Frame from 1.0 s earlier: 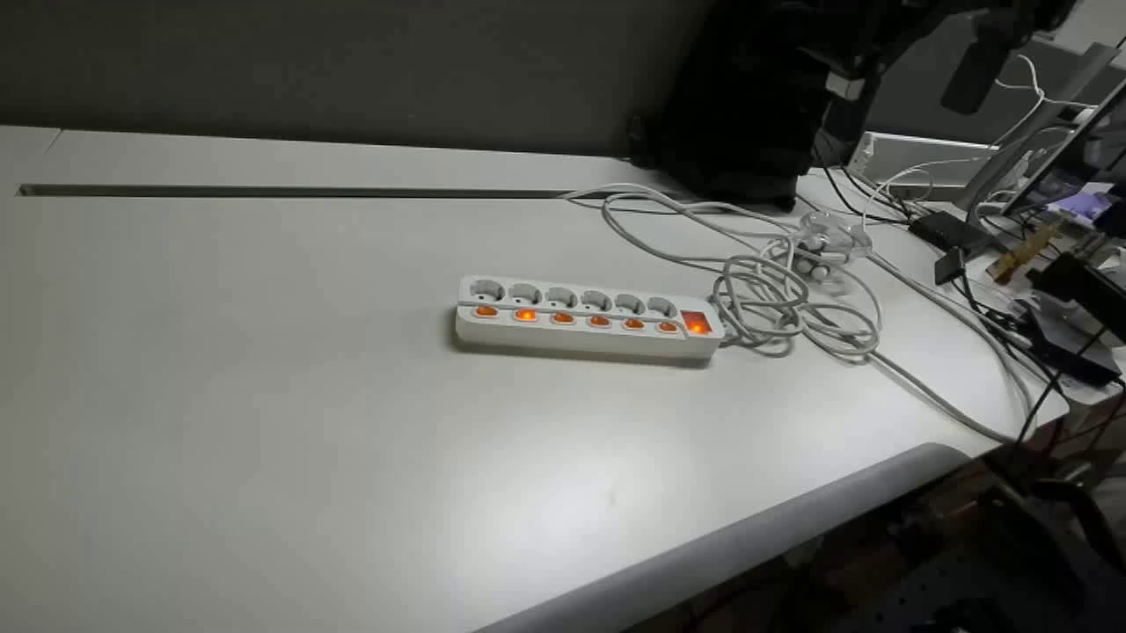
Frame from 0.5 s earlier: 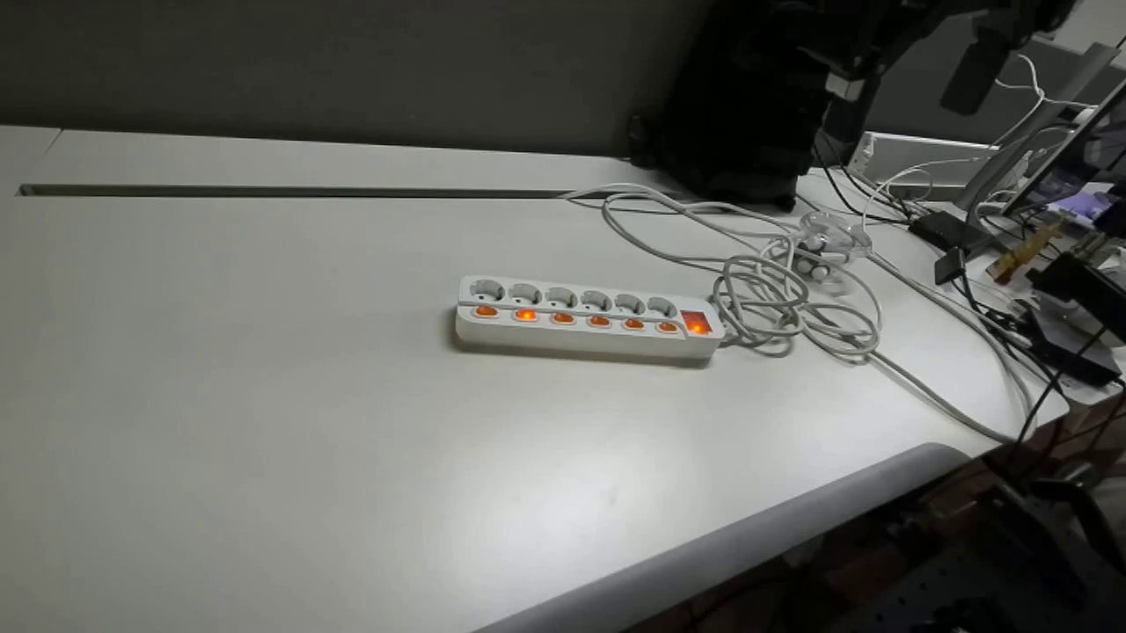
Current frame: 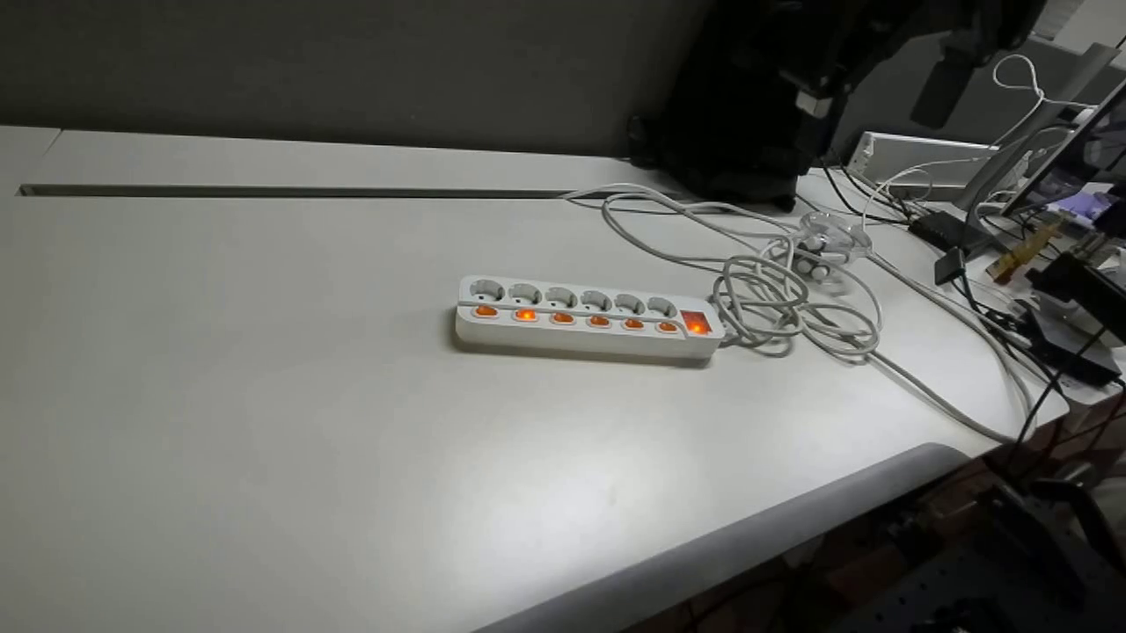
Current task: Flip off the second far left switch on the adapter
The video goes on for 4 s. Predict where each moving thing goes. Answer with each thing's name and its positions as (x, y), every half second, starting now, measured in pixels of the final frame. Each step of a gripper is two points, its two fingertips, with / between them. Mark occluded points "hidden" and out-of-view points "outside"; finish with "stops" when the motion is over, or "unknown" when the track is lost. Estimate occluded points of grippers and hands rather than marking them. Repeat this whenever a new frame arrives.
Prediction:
black robot gripper: (808, 151)/(925, 125) (656, 222)/(775, 209) (600, 288)/(653, 287) (571, 310)/(585, 310) (537, 307)/(544, 307) (535, 309)/(542, 309) (537, 317)/(544, 317) stops

